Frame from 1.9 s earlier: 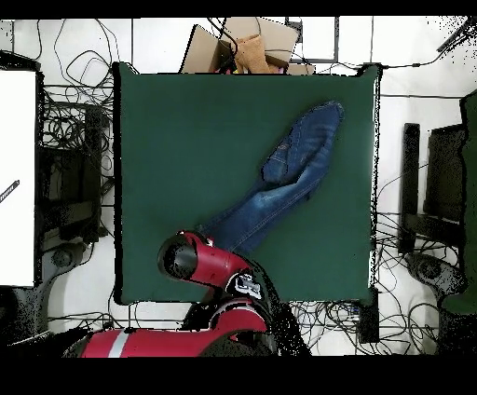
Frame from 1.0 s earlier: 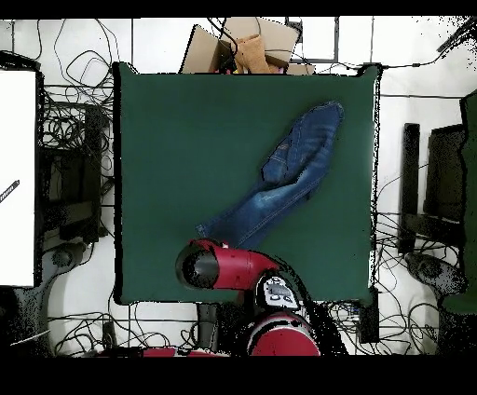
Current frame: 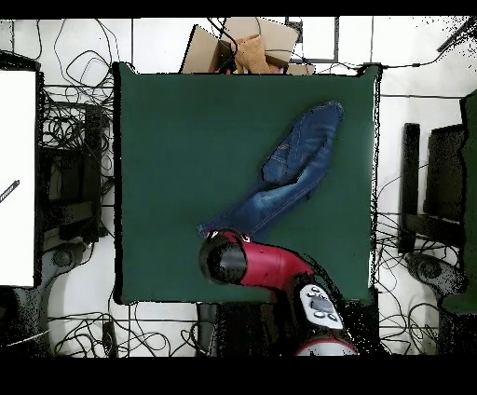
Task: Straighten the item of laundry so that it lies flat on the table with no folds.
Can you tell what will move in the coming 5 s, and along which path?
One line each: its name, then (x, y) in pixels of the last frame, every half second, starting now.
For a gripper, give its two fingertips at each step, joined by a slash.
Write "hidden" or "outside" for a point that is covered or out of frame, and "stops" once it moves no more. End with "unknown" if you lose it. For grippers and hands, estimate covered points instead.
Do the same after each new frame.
gripper: (229, 234)/(229, 234) (250, 231)/(250, 231) (249, 230)/(249, 230) (248, 227)/(248, 227) (245, 223)/(245, 223) (238, 223)/(238, 223) (237, 226)/(237, 226) (237, 227)/(237, 227) (236, 228)/(236, 228) (229, 229)/(229, 229) (223, 234)/(223, 234)

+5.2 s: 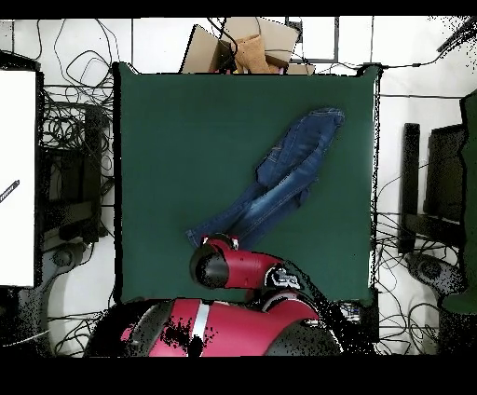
gripper: (223, 235)/(223, 235) (220, 243)/(220, 243) (207, 263)/(207, 263) (199, 289)/(199, 289) (205, 287)/(205, 287) (211, 276)/(211, 276) (219, 263)/(219, 263) (232, 246)/(232, 246) (246, 236)/(246, 236) (252, 235)/(252, 235) (259, 230)/(259, 230)

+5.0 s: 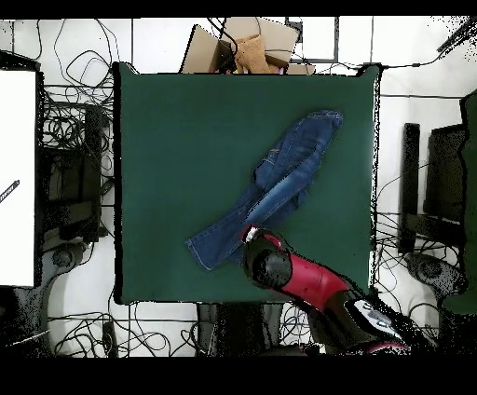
gripper: (259, 230)/(259, 230) (273, 221)/(273, 221) (287, 214)/(287, 214) (290, 211)/(290, 211) (296, 206)/(296, 206) (302, 201)/(302, 201) (311, 189)/(311, 189) (317, 182)/(317, 182) (320, 177)/(320, 177) (315, 174)/(315, 174) (304, 169)/(316, 176)

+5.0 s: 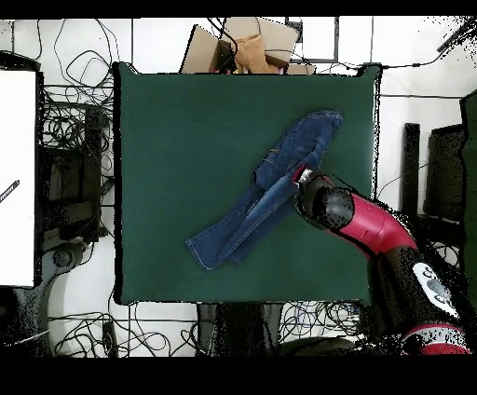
gripper: (304, 169)/(316, 176) (304, 172)/(316, 178) (306, 172)/(319, 178) (309, 173)/(322, 180) (316, 165)/(329, 172) (318, 156)/(332, 162) (310, 149)/(324, 155) (302, 149)/(315, 154) (301, 149)/(315, 155) stops

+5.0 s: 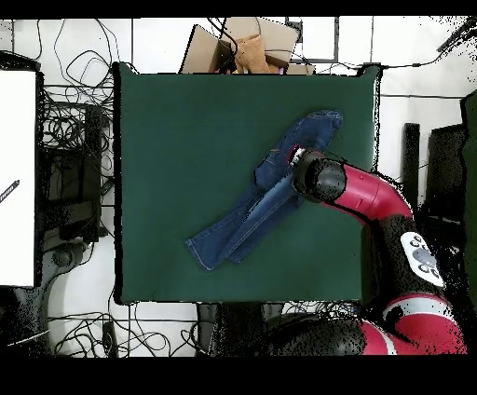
gripper: (299, 151)/(312, 156) (301, 152)/(315, 158) (301, 153)/(314, 159) (301, 154)/(314, 160) (307, 158)/(307, 158) (305, 157)/(305, 157) (299, 152)/(299, 152) (292, 147)/(292, 147) (285, 142)/(285, 142) (284, 140)/(284, 140) (270, 132)/(284, 137)

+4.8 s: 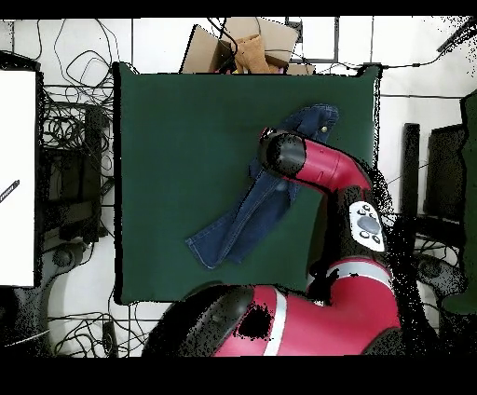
blue jeans: (268, 184) (267, 183) (267, 182) (267, 182) (267, 182) (267, 182) (266, 181) (264, 179) (257, 173) (251, 169) (250, 168)
gripper: (278, 137)/(285, 139) (267, 131)/(281, 136) (267, 129)/(281, 135) (268, 127)/(282, 133) (277, 129)/(288, 134) (286, 132)/(286, 132) (284, 131)/(284, 131) (274, 130)/(274, 130) (247, 123)/(247, 123) (234, 125)/(234, 125) (235, 125)/(235, 125)

